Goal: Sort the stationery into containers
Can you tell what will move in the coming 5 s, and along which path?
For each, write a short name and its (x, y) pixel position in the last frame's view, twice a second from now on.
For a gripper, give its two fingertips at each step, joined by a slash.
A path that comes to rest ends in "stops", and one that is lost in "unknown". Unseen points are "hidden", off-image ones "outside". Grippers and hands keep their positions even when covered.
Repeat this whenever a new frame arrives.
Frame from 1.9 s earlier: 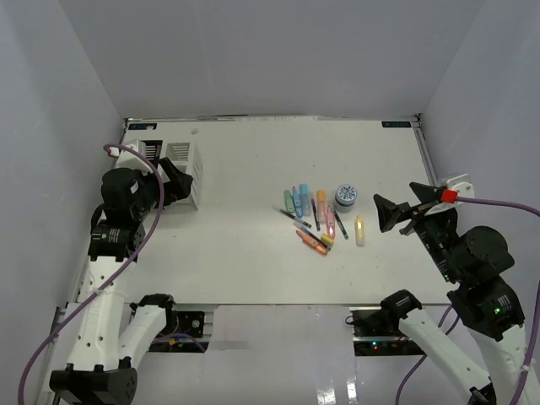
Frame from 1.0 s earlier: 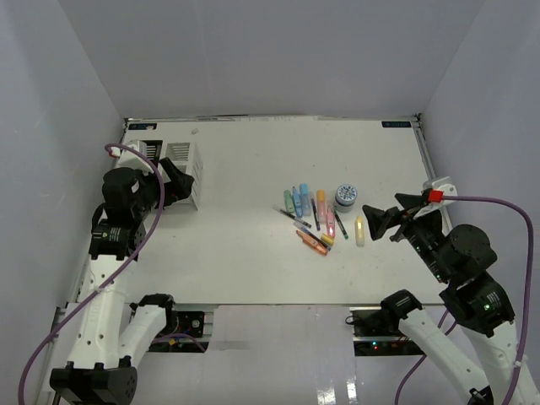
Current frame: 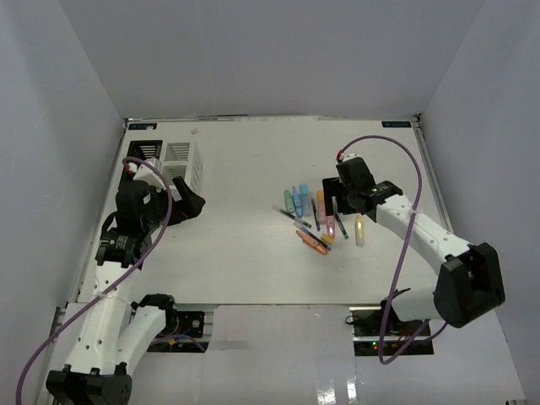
round blue patterned jar: hidden (342, 197) (334, 191) (325, 185) (268, 218) (256, 228) (256, 229) (256, 229) (256, 229) (252, 222) (248, 218)
robot's left gripper: (178, 206)/(203, 199) (185, 208)/(210, 203) (187, 209)/(212, 205) (188, 210)/(212, 205) (186, 208)/(211, 202) (183, 211)/(209, 206) (188, 213)/(213, 207) (227, 221)/(251, 218) (251, 219)/(277, 218) (237, 217)/(264, 216) (236, 224)/(262, 224)
robot's right gripper: (330, 208)/(357, 205) (332, 195)/(358, 193) (335, 194)/(356, 193) (324, 188)/(343, 184) (251, 212)/(264, 199) (247, 231)/(259, 216) (251, 215)/(270, 195) (327, 203)/(357, 193) (341, 211)/(371, 203) (340, 215)/(370, 208) (337, 219)/(367, 210)

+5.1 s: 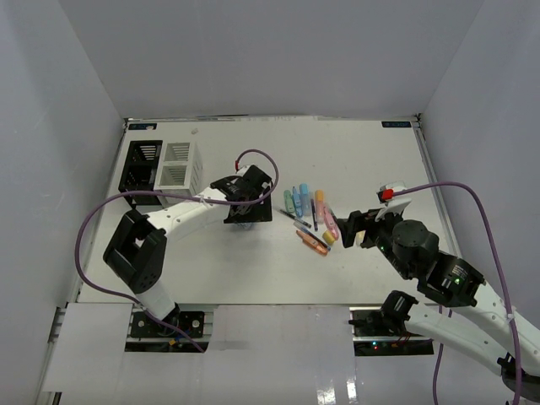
round blue patterned jar: (246, 217) (251, 215) (252, 216) (252, 216) (251, 216) (250, 211) (229, 161) (192, 153) (179, 163) (173, 172) (173, 174)
robot's left gripper: (237, 220)/(264, 219) (227, 230)/(253, 227) (235, 217)/(259, 223) (238, 217)/(261, 226) (239, 218)/(259, 226) (237, 216)/(255, 223) (212, 153)/(235, 154) (167, 156)/(189, 153) (164, 164)/(185, 160) (162, 175)/(183, 171) (163, 175)/(184, 171)
robot's right gripper: (337, 219)/(367, 211) (331, 224)/(359, 213) (328, 228)/(355, 215) (326, 229)/(353, 216) (325, 230)/(352, 217) (323, 230)/(350, 216) (315, 222)/(342, 207) (306, 232)/(330, 213) (304, 235)/(326, 216) (304, 237)/(326, 219) (303, 239)/(326, 221)

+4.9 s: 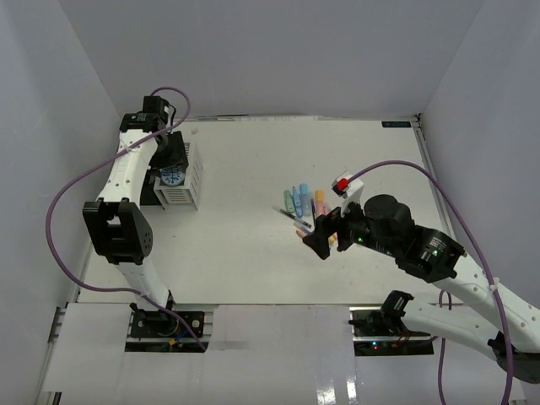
robot's left gripper: (163, 175)/(183, 171) (162, 173)/(187, 167) (163, 164)/(185, 159) (151, 164)/(178, 157) (157, 179)/(183, 173) (159, 171)/(185, 167) (162, 175)/(183, 172) (162, 172)/(182, 169) (158, 160)/(179, 159) (161, 165)/(181, 163) (159, 166)/(180, 165)

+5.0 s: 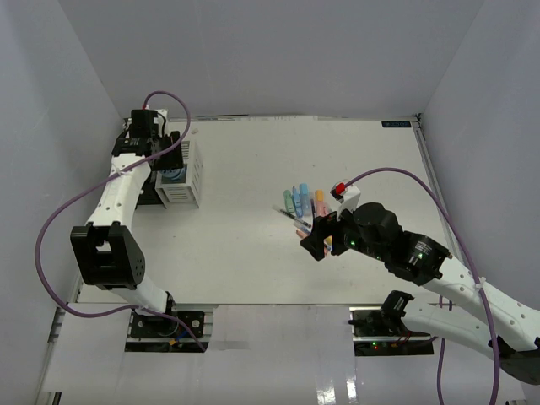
orange-capped highlighter: (320, 206) (320, 206) (320, 206) (320, 206) (320, 206) (320, 206) (320, 206) (320, 206) (320, 205) (318, 199) (305, 159)
robot's left gripper: (159, 166)/(180, 165) (162, 169)/(182, 167) (164, 171)/(186, 169) (162, 160)/(189, 155) (178, 175)/(202, 170) (199, 196)/(222, 193) (206, 199)/(229, 197) (207, 201)/(230, 200) (207, 202)/(230, 200) (208, 202)/(231, 201) (227, 173)/(245, 168)
robot's right gripper: (301, 241)/(324, 229) (300, 242)/(323, 229) (303, 245)/(327, 234) (307, 239)/(332, 231) (325, 233)/(353, 229) (317, 216)/(336, 214) (315, 214)/(326, 214) (318, 214)/(325, 214) (316, 214)/(324, 214) (318, 211)/(324, 211) (305, 174)/(312, 172)

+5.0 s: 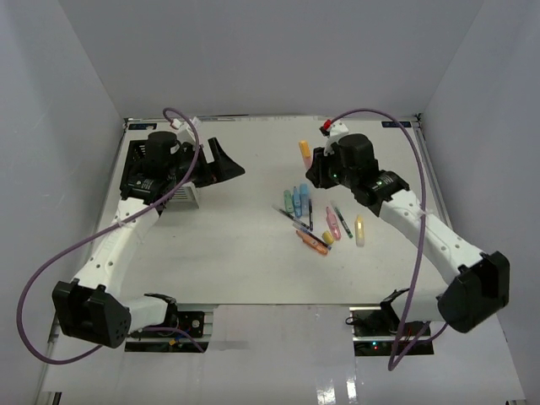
orange-capped highlighter: (307, 158) (280, 173) (281, 175) (268, 165) (217, 138) (180, 131) (173, 148) (174, 152) (174, 152) (174, 152) hidden
robot's left gripper: (225, 175)/(244, 170) (263, 156)/(279, 152) (282, 159)/(285, 158) (273, 158)/(277, 157) (198, 106)/(203, 104) (168, 118)/(173, 116) (163, 139)/(170, 136) (158, 130)/(182, 119) (178, 179)/(201, 170) (187, 192)/(209, 184) (190, 193)/(213, 185)
robot's right gripper: (307, 174)/(314, 172) (284, 189)/(289, 185) (284, 188)/(288, 184) (278, 194)/(297, 179) (293, 212)/(314, 199) (301, 222)/(322, 210) (303, 224)/(325, 214) (306, 224)/(326, 219) (301, 204)/(312, 202) (301, 205)/(310, 204) (301, 207)/(308, 207)

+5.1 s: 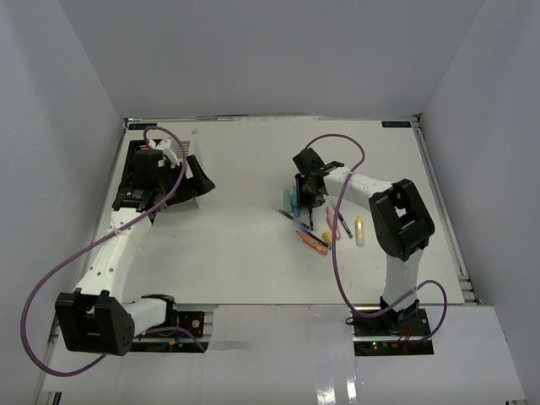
blue highlighter: (305, 199) (305, 198) (295, 167) (276, 171) (275, 174) (269, 171) (205, 136) (177, 137) (177, 151) hidden hidden
robot's left gripper: (191, 193)/(213, 185) (192, 193)/(215, 185) (216, 170)/(235, 162) (254, 160)/(271, 154) (281, 167)/(284, 166) (272, 160)/(277, 158) (201, 125)/(206, 123) (170, 130)/(175, 128) (165, 131)/(182, 124) (173, 136)/(196, 126) (215, 173)/(236, 167)
robot's right gripper: (301, 207)/(308, 207) (306, 206)/(310, 206) (298, 182)/(304, 181) (277, 184)/(282, 181) (277, 186)/(282, 183) (278, 198)/(298, 184) (307, 212)/(330, 202) (314, 214)/(339, 206) (322, 215)/(348, 208) (342, 221)/(370, 220) (350, 230)/(373, 234)

